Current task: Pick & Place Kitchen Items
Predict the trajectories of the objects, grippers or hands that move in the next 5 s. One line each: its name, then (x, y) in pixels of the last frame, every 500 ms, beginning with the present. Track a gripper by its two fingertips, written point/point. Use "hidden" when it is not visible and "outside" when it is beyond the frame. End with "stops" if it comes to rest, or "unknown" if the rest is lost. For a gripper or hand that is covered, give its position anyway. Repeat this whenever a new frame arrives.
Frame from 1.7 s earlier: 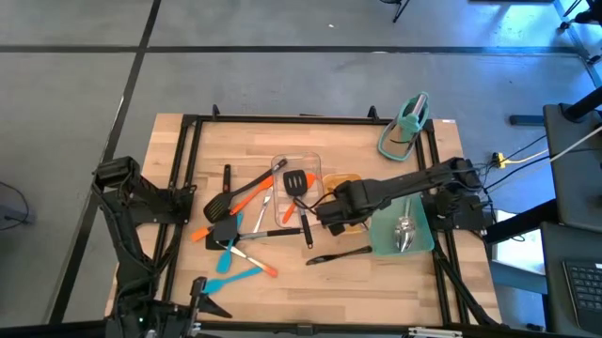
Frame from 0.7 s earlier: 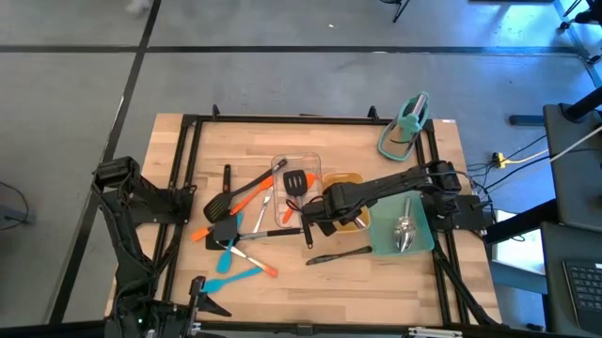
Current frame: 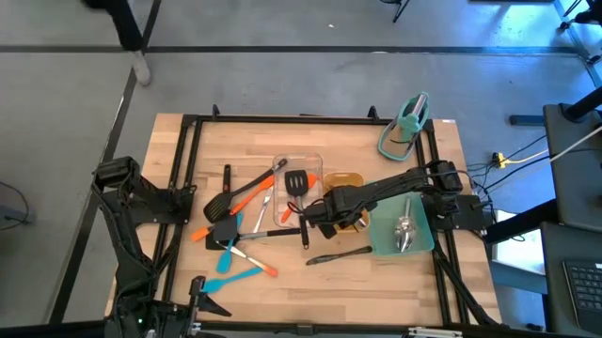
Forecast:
robot's left gripper: (231, 317)/outside (231, 317)/outside (231, 316)/(227, 336) (231, 316)/(227, 336) (233, 314)/(229, 336) (239, 307)/(236, 328) (233, 314)/(229, 334) (227, 320)/outside (224, 326)/outside stops
robot's right gripper: (347, 220)/(350, 218) (352, 217)/(358, 213) (347, 207)/(353, 202) (319, 225)/(324, 218) (300, 284)/(302, 274) (310, 311)/(312, 300) (278, 307)/(281, 298) (267, 283)/(273, 272) (264, 283)/(272, 269) (266, 276)/(274, 263) (264, 275)/(272, 262)

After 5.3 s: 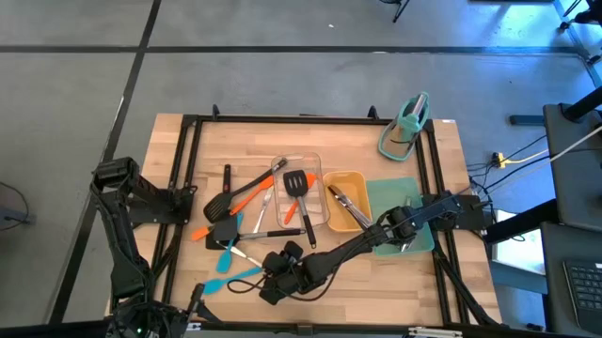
orange-handled table knife: (247, 258) (248, 256) (251, 256) (255, 259) (258, 261) (261, 263) stops
robot's left gripper: (224, 327)/outside (224, 328)/outside (224, 328)/outside (224, 328)/outside (224, 325)/outside (225, 320)/outside (234, 302)/(229, 321) (247, 296)/(244, 313) (253, 304)/(252, 312) (251, 299)/(251, 299) (249, 291)/(249, 291)
robot's right gripper: (266, 274)/(273, 261) (272, 273)/(277, 266) (276, 273)/(278, 271) (282, 276)/(284, 273) (293, 275)/(294, 274) (295, 280)/(296, 279) (288, 298)/(288, 297) (287, 330)/(287, 328) outside (288, 336)/(288, 336) (285, 334)/(285, 333)

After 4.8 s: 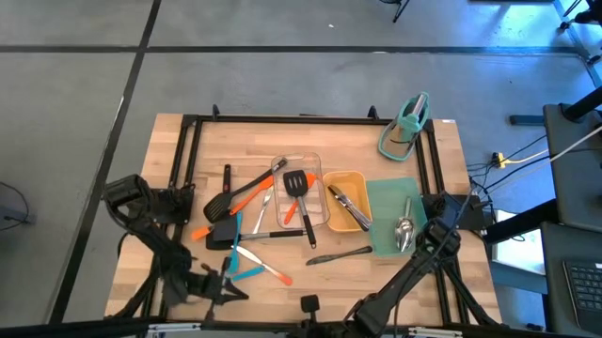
orange-handled table knife: (263, 265) (263, 265) (264, 265) (266, 266) (269, 269) (273, 270) (279, 269) stops
robot's left gripper: (249, 298)/(249, 298) (253, 285)/(253, 286) (258, 272)/(258, 272) (258, 259)/(258, 259) (267, 266)/(267, 266) (270, 270)/(270, 270) (281, 274)/(281, 274) (295, 278)/(295, 278) (301, 281)/(301, 281) (292, 300)/(292, 300) (301, 295)/(301, 295)
robot's right gripper: (285, 336)/(285, 335) (285, 332)/(285, 330) (276, 297)/(276, 296) (275, 299)/(276, 298) (278, 298)/(279, 297) (283, 297)/(284, 296) (290, 294)/(291, 292) (300, 294)/(301, 293) (304, 298)/(304, 297) (306, 304)/(307, 303) (307, 304)/(308, 303)

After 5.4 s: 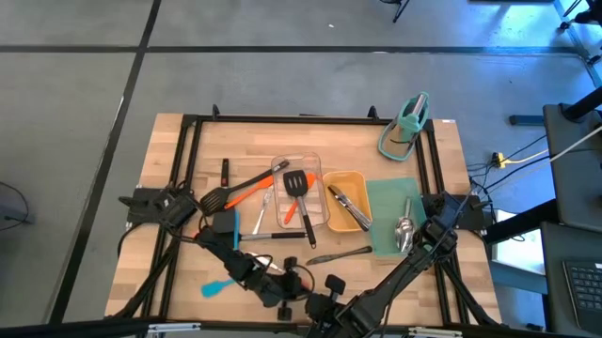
robot's left gripper: (309, 287)/(309, 287) (303, 292)/(303, 292) (279, 309)/(279, 309) (266, 323)/(266, 324) (258, 327)/(258, 327) (252, 328)/(252, 328) (252, 324)/(252, 324) (252, 323)/(252, 323) (253, 321)/(253, 321) stops
robot's right gripper: (308, 305)/(309, 304) (303, 316)/(304, 315) (294, 328)/(294, 326) outside outside outside outside/(253, 329) (272, 317)/(274, 298) (258, 303)/(264, 286) (269, 292)/(271, 276) (284, 278)/(287, 262)

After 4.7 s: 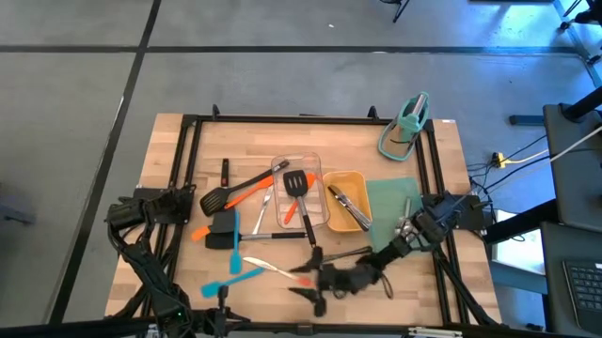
orange-handled table knife: (277, 270) (277, 270) (277, 270) (277, 270) (277, 270) (277, 270) (278, 270) (280, 270) (283, 271) (285, 277) (287, 281)
robot's left gripper: (251, 321)/(251, 321) (253, 317)/(253, 317) (254, 313)/(254, 313) (254, 313)/(254, 313) (255, 311)/(255, 311) (261, 302)/(261, 303) (271, 288)/(271, 288) (272, 277)/(272, 278) (271, 273)/(271, 277) (278, 267)/(280, 279) (283, 272)/(283, 285)
robot's right gripper: (288, 286)/(288, 269) (282, 295)/(283, 278) (279, 293)/(281, 277) (282, 283)/(286, 268) (290, 285)/(293, 271) (295, 282)/(297, 273) (300, 286)/(301, 280) (303, 286)/(304, 282) stops

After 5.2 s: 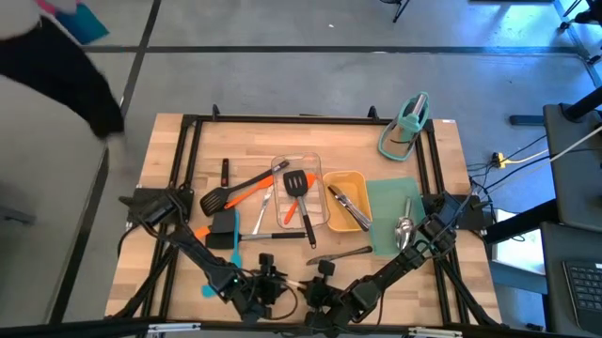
orange-handled table knife: (287, 281) (288, 281) (287, 281) (287, 282) (281, 284) (272, 284) (270, 287) (270, 289) (269, 291) (267, 292) (282, 272)
robot's left gripper: (288, 275)/(288, 288) (290, 275)/(289, 288) (290, 276)/(289, 287) (290, 278)/(290, 280) (287, 274)/(287, 276) (284, 280)/(283, 281) (279, 285)/(279, 287) (282, 289)/(282, 291) (281, 291)/(281, 293) (264, 293)/(264, 301) (227, 300)/(228, 307)
robot's right gripper: (301, 289)/(302, 286) (301, 288)/(302, 284) (300, 287)/(301, 283) (298, 288)/(299, 285) (292, 294)/(295, 286) (284, 291)/(291, 278) (284, 298)/(290, 285) (285, 302)/(290, 291) (287, 304)/(288, 303) (281, 304)/(281, 303) (292, 287)/(293, 286)

